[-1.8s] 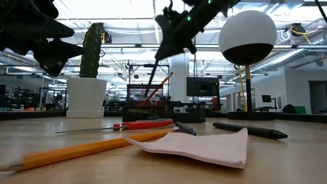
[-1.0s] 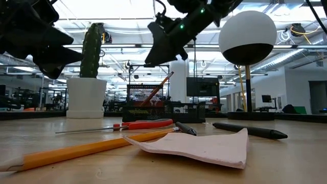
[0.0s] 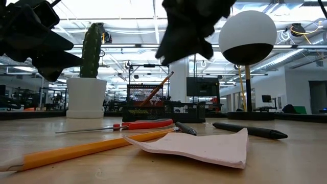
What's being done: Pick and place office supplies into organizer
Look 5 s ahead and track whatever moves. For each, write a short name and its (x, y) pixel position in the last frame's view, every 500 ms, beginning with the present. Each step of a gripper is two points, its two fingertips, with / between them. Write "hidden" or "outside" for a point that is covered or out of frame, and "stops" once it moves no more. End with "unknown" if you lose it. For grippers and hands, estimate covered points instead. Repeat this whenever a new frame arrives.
red-handled scissors: (128, 126) (128, 126) (128, 126) (123, 125) (131, 123) (134, 127) (134, 128) (139, 127) (142, 125) (140, 125) (132, 129)
robot's left gripper: (82, 62)/(73, 48) (82, 63)/(74, 48) (82, 63)/(74, 47) (82, 64)/(73, 48) (81, 65)/(73, 50) (80, 69)/(72, 55) stops
robot's right gripper: (157, 58)/(162, 64) (162, 104)/(168, 108) (165, 109)/(171, 111) (165, 131)/(171, 131) (172, 134)/(173, 134) (165, 117)/(166, 117) (155, 106)/(155, 106) (156, 112)/(162, 114) (157, 126)/(163, 127) (157, 122)/(162, 123) (158, 108)/(163, 109)

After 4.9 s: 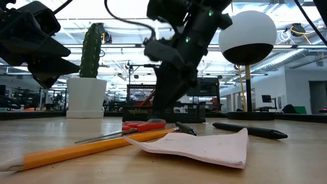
red-handled scissors: (132, 129) (132, 129) (132, 129) (132, 129) (132, 129) (132, 129) (142, 126) (170, 126) (158, 118) (143, 102) (134, 97)
black pen: (186, 128) (186, 128) (186, 128) (186, 128) (186, 128) (186, 128) (186, 128) (229, 130) (240, 131) stops
yellow pencil: (87, 149) (87, 149) (87, 149) (87, 149) (87, 149) (87, 149) (87, 149) (141, 148) (155, 148) stops
pink sticky note: (197, 147) (197, 147) (197, 147) (197, 147) (197, 147) (197, 147) (197, 147) (240, 151) (251, 152) stops
robot's left gripper: (79, 69)/(70, 55) (79, 69)/(70, 55) (79, 67)/(70, 52) (77, 65)/(67, 49) stops
robot's right gripper: (155, 110)/(160, 111) (159, 111)/(164, 112) (152, 108)/(157, 108) (160, 106)/(165, 105) (156, 116)/(165, 115) (157, 118)/(166, 116) (161, 134)/(168, 132) (159, 130)/(160, 130) (147, 112)/(147, 112) (135, 95)/(135, 95) (128, 88)/(129, 88)

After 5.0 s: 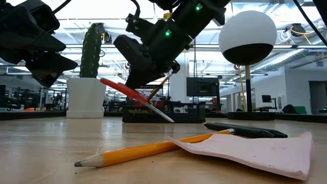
red-handled scissors: (134, 97) (133, 78) (131, 58) (132, 58) (135, 71) (137, 79) (137, 83) (134, 88) stops
robot's left gripper: (76, 66)/(65, 50) (74, 66)/(62, 49) (74, 66)/(63, 49) (73, 70)/(61, 54) (73, 71)/(62, 56) (73, 73)/(61, 58) (73, 75)/(61, 61) (74, 73)/(62, 59) (73, 75)/(62, 61) (73, 76)/(62, 62) (75, 73)/(64, 58)
robot's right gripper: (128, 88)/(129, 88) (126, 70)/(126, 70) (128, 30)/(128, 30) (140, 37)/(140, 37) (139, 51)/(140, 51) (136, 62)/(136, 61) (138, 60)/(139, 60) (140, 64)/(141, 63) (148, 42)/(155, 39) (169, 2)/(175, 2) outside

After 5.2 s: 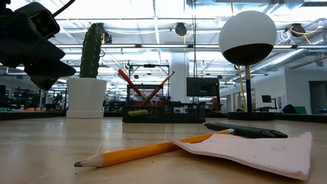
black pen: (249, 130) (249, 130) (249, 130) (249, 130) (249, 130) (251, 130) (267, 129) (210, 107) (159, 72) (144, 67) (142, 79)
robot's right gripper: outside outside (221, 88)/(222, 89) (224, 111)/(225, 112) (218, 113)/(224, 115) (225, 129)/(231, 130) (242, 146)/(243, 146) (192, 102)/(193, 103) (145, 54)/(146, 55) (141, 48)/(142, 48) (136, 70)/(136, 70)

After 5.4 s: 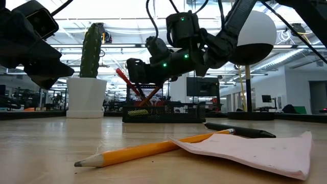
black pen: (240, 131) (240, 131) (240, 131) (240, 131) (240, 131) (218, 119) (196, 107) (174, 95) (143, 65) (143, 63) (142, 76)
robot's right gripper: (133, 79)/(137, 79) (130, 46)/(139, 49) (179, 65)/(186, 70) (213, 114)/(221, 116) (208, 130)/(217, 132) (216, 137)/(218, 137) (194, 125)/(195, 125) (151, 82)/(152, 82) (131, 43)/(132, 44) (138, 45)/(139, 45) (137, 64)/(138, 64)

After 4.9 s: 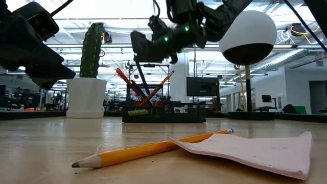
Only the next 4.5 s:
black pen: (142, 75) (142, 83) (143, 92) stops
robot's right gripper: (136, 59)/(137, 59) (148, 79)/(149, 79) (139, 72)/(143, 73) (123, 39)/(127, 42) (154, 62)/(156, 68) (258, 35)/(262, 51) outside (310, 129)/outside (267, 129)/(289, 153) (276, 140)/(288, 155)

